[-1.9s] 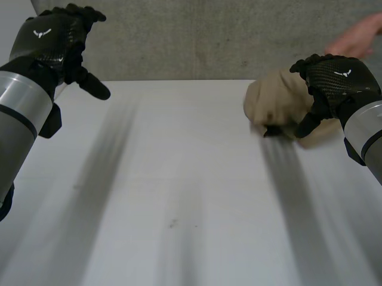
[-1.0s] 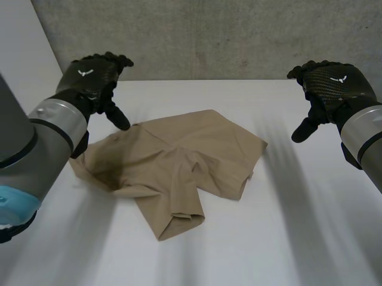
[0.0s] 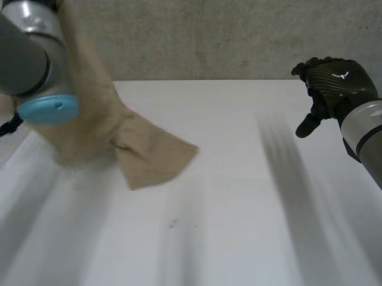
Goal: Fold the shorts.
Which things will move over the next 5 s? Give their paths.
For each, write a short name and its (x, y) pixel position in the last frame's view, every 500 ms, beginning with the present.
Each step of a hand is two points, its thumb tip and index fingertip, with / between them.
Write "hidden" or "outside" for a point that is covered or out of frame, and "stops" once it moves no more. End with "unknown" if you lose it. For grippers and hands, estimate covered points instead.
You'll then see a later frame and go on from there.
khaki shorts: (101, 116) (157, 155) (168, 163) (169, 162) (172, 160) (191, 54) (203, 167) (201, 173) stops
left robot hand: outside (232, 162)/(237, 135) (162, 171)/(175, 123) (154, 167)/(165, 130) (150, 137)/(156, 111) outside (135, 74)/(138, 51) (144, 91)/(147, 35) (149, 178)/(163, 117) (149, 268)/(161, 212) (144, 261)/(153, 216)
right robot hand: (298, 135)/(292, 73) (321, 120)/(320, 57) (283, 173)/(262, 122) (260, 195)/(240, 154) (248, 176)/(238, 159) outside (286, 79)/(278, 54) (267, 101)/(259, 48) (285, 184)/(258, 137) (292, 205)/(277, 179) (290, 193)/(278, 177)

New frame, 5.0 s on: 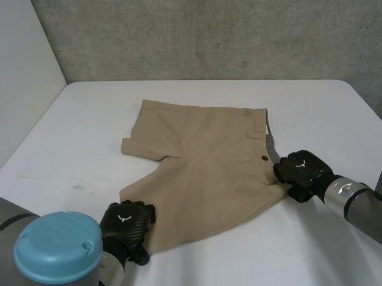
khaki shorts: (200, 171) (206, 177) (211, 183) (215, 179) (218, 162) (220, 151) (239, 154) (255, 162) (228, 168) stops
left robot hand: (144, 261)/(153, 216) (135, 235)/(144, 197) (126, 210)/(135, 178) (135, 160)/(143, 134) (151, 131)/(162, 89) (157, 137)/(168, 85) (150, 171)/(159, 116) (146, 161)/(156, 103) (145, 145)/(153, 85) (139, 127)/(144, 61) (132, 109)/(135, 38)
right robot hand: (290, 193)/(278, 177) (302, 194)/(291, 178) (315, 194)/(303, 179) (311, 175)/(300, 155) (302, 141)/(292, 102) (295, 143)/(287, 106) (321, 167)/(311, 149) (312, 161)/(290, 134) (221, 173)/(189, 129) (262, 134)/(246, 78) (302, 95)/(303, 27)

